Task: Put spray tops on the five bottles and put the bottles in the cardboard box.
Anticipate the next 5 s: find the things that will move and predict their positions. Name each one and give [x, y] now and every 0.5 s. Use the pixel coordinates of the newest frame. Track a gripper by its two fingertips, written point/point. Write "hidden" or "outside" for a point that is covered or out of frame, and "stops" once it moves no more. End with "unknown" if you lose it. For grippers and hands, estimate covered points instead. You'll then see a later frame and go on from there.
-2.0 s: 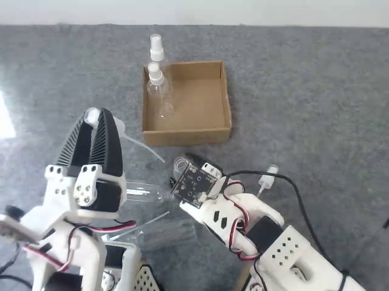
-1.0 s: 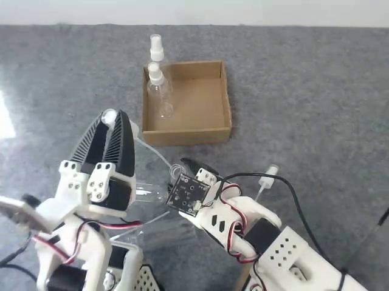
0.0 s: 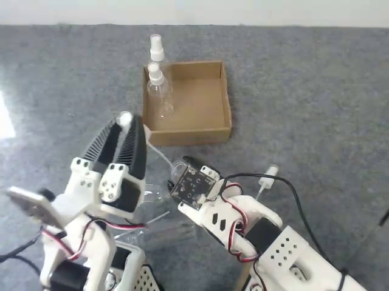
white spray top: [138, 130] [148, 132] [158, 135] [170, 140] [181, 147] [183, 149] [183, 154] stops
clear plastic bottle: [188, 181] [190, 179] [192, 178] [195, 176] [199, 174] stops
left gripper: [117, 116]/[137, 114] [130, 119]/[149, 119] [143, 122]/[161, 123] [159, 127]/[176, 131] [174, 132]/[190, 139] [176, 134]/[194, 141] [175, 135]/[199, 145] [165, 131]/[190, 140] [155, 128]/[181, 134] [153, 124]/[178, 129] [161, 125]/[186, 131]
right gripper: [168, 180]/[183, 157] [170, 178]/[185, 155] [171, 176]/[188, 152] [174, 173]/[191, 149] [178, 170]/[194, 146] stops

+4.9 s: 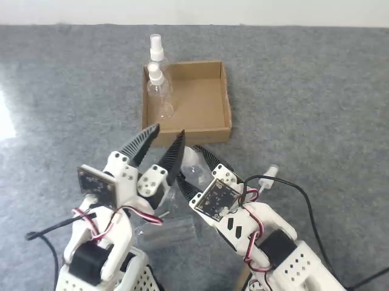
left gripper: [159, 124]/[184, 130] [170, 128]/[195, 137] [126, 119]/[154, 122] [137, 122]/[164, 126] [148, 125]/[174, 131] [147, 126]/[172, 130] [139, 121]/[165, 124] [145, 124]/[170, 128] [143, 128]/[168, 131] [127, 126]/[151, 127] [144, 132]/[166, 137]

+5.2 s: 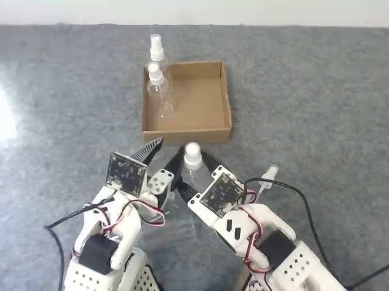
white spray top: [193, 156] [193, 163] [198, 160] [198, 161] [201, 159] [207, 150] [210, 129] [180, 103] [157, 90] [158, 85] [159, 86]
clear plastic bottle: [196, 175] [193, 173] [196, 170] [197, 171] [199, 168] [202, 156] [198, 133] [180, 118] [163, 109] [165, 105] [166, 106]
left gripper: [163, 138]/[184, 145] [153, 138]/[176, 142] [112, 137]/[134, 136] [87, 146]/[109, 140] [79, 149]/[102, 141] [79, 149]/[102, 141] [80, 144]/[101, 138] stops
right gripper: [175, 173]/[196, 149] [173, 173]/[193, 150] [178, 167]/[198, 147] [179, 170]/[199, 149] [181, 167]/[202, 145] [182, 155]/[205, 129] [177, 132]/[204, 104] [155, 113]/[180, 86] [140, 103]/[162, 78] [146, 101]/[167, 78] [147, 102]/[168, 81]

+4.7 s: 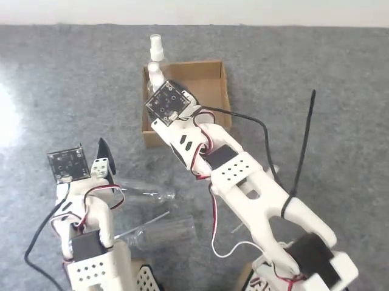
white spray top: [159, 84] [160, 87] [162, 87] [158, 86] [151, 92] [149, 92] [151, 91] [153, 90] [155, 92] stops
clear plastic bottle: [166, 105] [167, 106] [168, 107] [165, 108] [160, 113] stops
right gripper: [146, 101]/[168, 79] [147, 103]/[168, 81] [148, 104]/[170, 82] [146, 107]/[168, 87] [142, 112]/[164, 91] [141, 113]/[163, 92] [141, 113]/[164, 91] [141, 113]/[165, 89] [143, 114]/[172, 90] [148, 122]/[176, 98] [151, 121]/[180, 95]

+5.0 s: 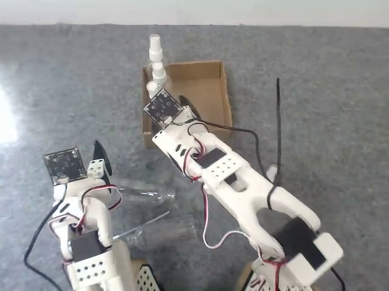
left gripper: [76, 146]/[96, 140] [76, 146]/[96, 140] [76, 146]/[96, 140] [76, 146]/[96, 140] [64, 148]/[84, 139] [63, 149]/[82, 140] [47, 156]/[65, 144] [43, 158]/[61, 145] [29, 165]/[46, 150] [12, 176]/[24, 159] [0, 187]/[5, 168]
right gripper: [151, 121]/[180, 95] [154, 119]/[182, 98] [156, 117]/[184, 98] [155, 130]/[182, 112] [163, 146]/[188, 126] [171, 158]/[194, 138] [157, 183]/[175, 159] [151, 190]/[167, 164] [152, 202]/[165, 175] [155, 212]/[165, 183] [156, 213]/[165, 184]

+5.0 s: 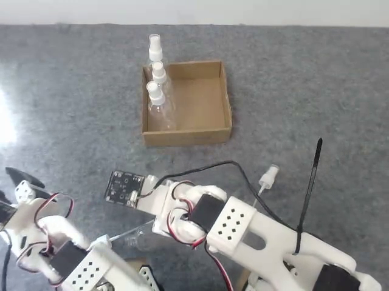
clear plastic bottle: [139, 192] [139, 192] [139, 192] [139, 191] [147, 191] [151, 189] [159, 178] [167, 165] [202, 126] [234, 93] [252, 81]
left gripper: [0, 187]/[5, 168] [0, 187]/[5, 168] [0, 184]/[9, 164] [0, 184]/[9, 164] [0, 183]/[10, 164] [10, 171]/[25, 154] [17, 165]/[33, 149] [22, 162]/[38, 147] stops
right gripper: [156, 213]/[165, 184] [156, 201]/[167, 169] [149, 202]/[157, 175] [150, 202]/[159, 176] [155, 202]/[161, 181] [159, 201]/[164, 180] [169, 194]/[177, 172] [180, 185]/[191, 164] [206, 148]/[225, 133] [227, 113]/[254, 104] [240, 99]/[269, 94]

